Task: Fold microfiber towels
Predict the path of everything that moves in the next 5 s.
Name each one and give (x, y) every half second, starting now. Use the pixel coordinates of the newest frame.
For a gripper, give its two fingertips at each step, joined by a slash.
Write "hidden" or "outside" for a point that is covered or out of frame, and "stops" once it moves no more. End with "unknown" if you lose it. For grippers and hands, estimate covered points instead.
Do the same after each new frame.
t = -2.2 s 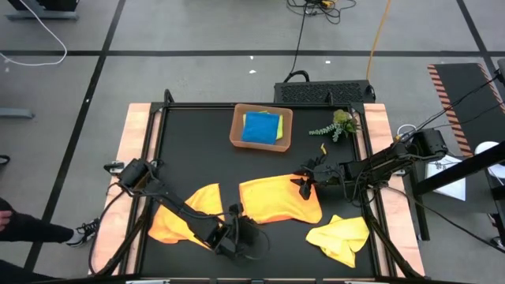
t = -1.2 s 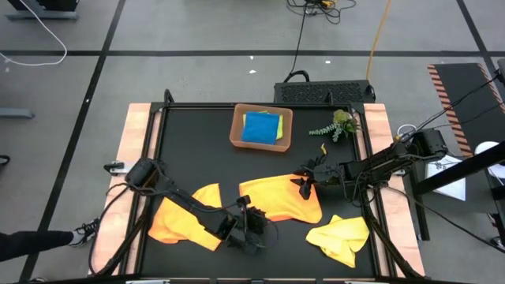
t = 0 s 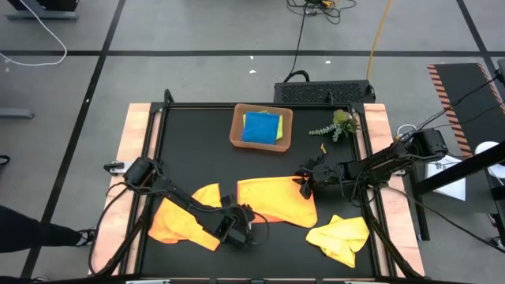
left gripper: (244, 219)/(247, 222) (238, 217)/(247, 222) (253, 207)/(261, 215) (276, 195)/(277, 205) (287, 188)/(287, 197) (289, 184)/(289, 193) (291, 178)/(292, 189) (294, 172)/(294, 185) (294, 173)/(295, 184) (293, 177)/(293, 182) (292, 176)/(292, 181)
right gripper: (294, 174)/(292, 180) (294, 174)/(292, 180) (292, 171)/(290, 179) (303, 170)/(301, 179) (307, 176)/(304, 183) (304, 178)/(301, 184) (300, 178)/(297, 183) (295, 179)/(294, 181) (293, 181)/(292, 182) (292, 181)/(290, 182) (294, 186)/(293, 188)

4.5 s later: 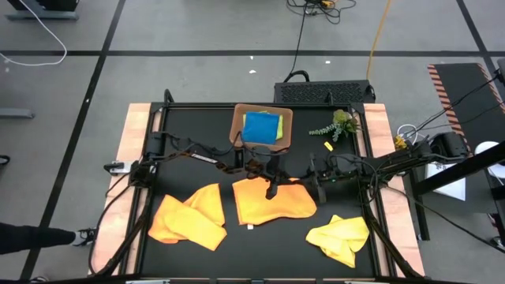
orange microfiber towel: (271, 200) (271, 198) (271, 196) (271, 194) (278, 195) (279, 194) (278, 193) (278, 192) (287, 202) (283, 232) (273, 229)
left gripper: (293, 177)/(293, 182) (292, 176)/(292, 181) (291, 176)/(291, 179) (290, 176)/(290, 177) (288, 176)/(288, 177) (286, 175)/(286, 177) (285, 174)/(285, 176) (284, 173)/(284, 175) (280, 187)/(280, 188) (267, 224)/(267, 226) (262, 221)/(262, 222)
right gripper: (292, 181)/(290, 182) (294, 186)/(293, 188) (296, 191)/(295, 193) (297, 196)/(297, 199) (301, 198)/(300, 203) (302, 196)/(300, 204) (301, 196)/(300, 202) (299, 196)/(299, 199) (310, 210)/(310, 211) (311, 231)/(311, 233) (298, 221)/(298, 224)

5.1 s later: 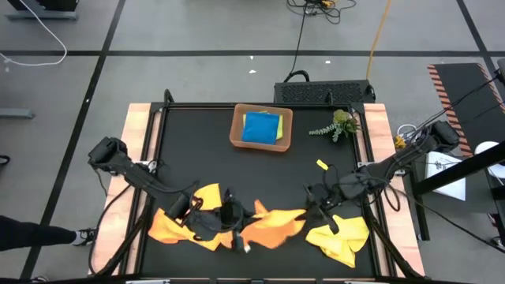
orange microfiber towel: (271, 226) (267, 223) (264, 220) (266, 214) (266, 214) (266, 212) (266, 209) (265, 210) (277, 224) (271, 224) (263, 218)
left gripper: (262, 218)/(262, 219) (262, 204)/(261, 210) (262, 195)/(260, 205) (258, 215)/(260, 226) (261, 221)/(258, 229) (260, 223)/(258, 228) (259, 224)/(257, 227) (253, 225)/(252, 227) (228, 235)/(227, 237) (219, 211)/(220, 213) (217, 182)/(219, 183)
right gripper: (294, 218)/(295, 220) (286, 210)/(287, 212) (277, 201)/(278, 203) (266, 188)/(267, 190) (267, 190)/(267, 192) (267, 188)/(268, 190) (268, 187)/(269, 188) (279, 192)/(280, 194) (311, 214)/(312, 216) (302, 209)/(303, 211) (286, 195)/(287, 197)

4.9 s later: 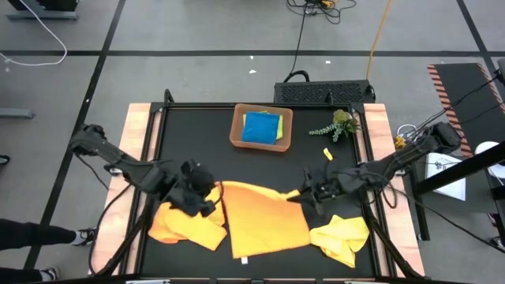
orange microfiber towel: (263, 220) (263, 210) (264, 203) (265, 209) (265, 210) stops
left gripper: (217, 184)/(219, 185) (219, 173)/(220, 174) (221, 168)/(222, 170) (227, 187)/(227, 189) (227, 196)/(228, 198) (228, 194)/(228, 195) (226, 184)/(227, 186) (228, 187)/(229, 189) (225, 201)/(226, 203) (226, 211)/(227, 213) (227, 220)/(228, 221)
right gripper: (286, 199)/(287, 200) (285, 180)/(286, 182) (285, 170)/(286, 171) (292, 188)/(293, 190) (298, 198)/(299, 200) (299, 204)/(300, 205) (294, 195)/(295, 197) (294, 196)/(295, 198) (294, 210)/(295, 212) (296, 216)/(297, 218) (298, 221)/(299, 222)

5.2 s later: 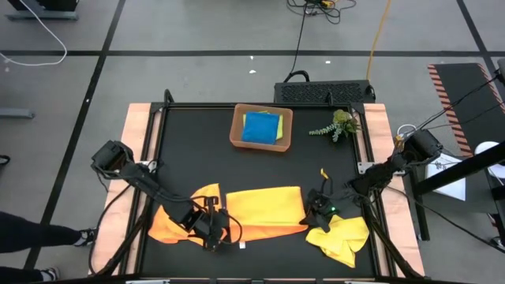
left gripper: (227, 223)/(228, 225) (229, 224)/(233, 228) (229, 225)/(236, 232) (242, 218)/(247, 226) (256, 212)/(259, 221) (266, 207)/(267, 217) (270, 205)/(271, 214) (273, 194)/(275, 205) (275, 183)/(277, 197) (276, 183)/(276, 195) (274, 188)/(274, 194)
right gripper: (299, 222)/(300, 224) (301, 219)/(303, 227) (305, 215)/(306, 220) (302, 204)/(304, 210) (300, 193)/(301, 199) (297, 186)/(298, 193) (293, 185)/(294, 193) (288, 186)/(289, 190) (279, 187)/(280, 189) (274, 189)/(275, 191) (274, 190)/(276, 196)

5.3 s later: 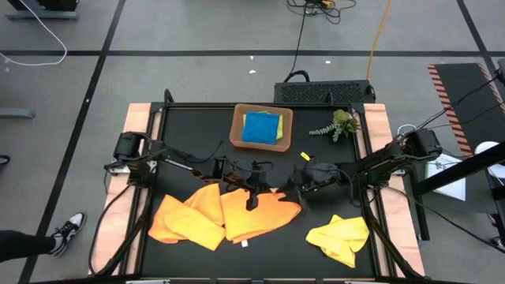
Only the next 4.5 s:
orange microfiber towel: (256, 212) (256, 212) (255, 211) (255, 211) (259, 209) (264, 200) (268, 183) (267, 182) (263, 188) (257, 193)
left gripper: (273, 190)/(273, 192) (272, 192)/(272, 194) (271, 189)/(271, 191) (270, 188)/(270, 189) (269, 186)/(269, 188) (267, 173)/(267, 174) (263, 153)/(263, 155) (260, 155)/(260, 157) (251, 176)/(251, 177) (240, 190)/(240, 192)
right gripper: (275, 191)/(279, 200) (279, 190)/(282, 201) (288, 195)/(288, 205) (294, 199)/(292, 206) (295, 203)/(295, 205) (300, 185)/(300, 187) (299, 164)/(299, 165) (294, 173)/(294, 174) (283, 192)/(284, 193) (273, 207)/(274, 208)

